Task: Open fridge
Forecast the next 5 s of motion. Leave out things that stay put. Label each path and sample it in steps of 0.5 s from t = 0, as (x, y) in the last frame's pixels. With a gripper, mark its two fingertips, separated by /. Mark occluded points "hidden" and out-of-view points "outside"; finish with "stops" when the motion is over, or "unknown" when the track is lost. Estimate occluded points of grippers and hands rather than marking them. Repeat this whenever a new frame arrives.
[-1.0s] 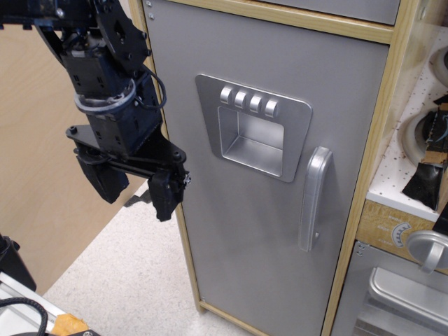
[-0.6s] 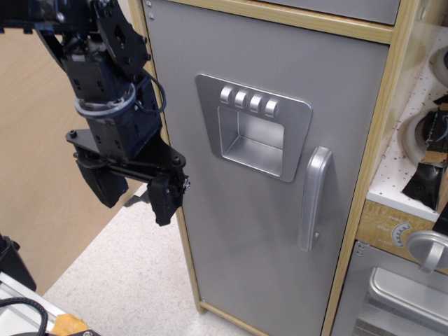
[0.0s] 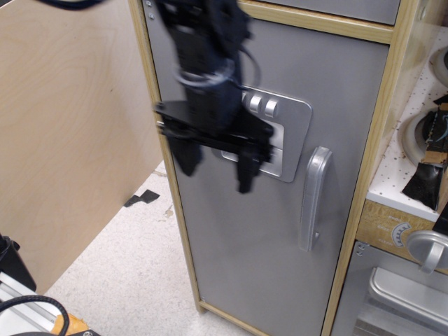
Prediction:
grey fridge door: (261, 164) (261, 164) (261, 164) (261, 164) (261, 164) (259, 166) (249, 176) (241, 181) (232, 186) stops
black robot gripper: (189, 175)/(244, 192) (243, 178)/(295, 195) (278, 178)/(328, 195) (285, 184)/(333, 199) (293, 184)/(324, 194) (295, 192)/(317, 198) (269, 216)/(293, 223) (287, 244)/(331, 262) (305, 272)/(368, 302) (325, 241)/(384, 275) (313, 202)/(365, 237)

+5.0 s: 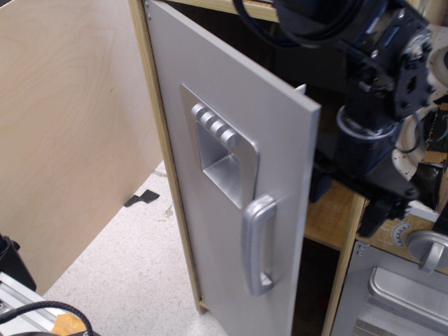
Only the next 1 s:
grey fridge door: (233, 186) (209, 195) (177, 202)
black robot gripper: (313, 202)/(365, 237) (264, 218)/(318, 250) (188, 176)/(237, 204)

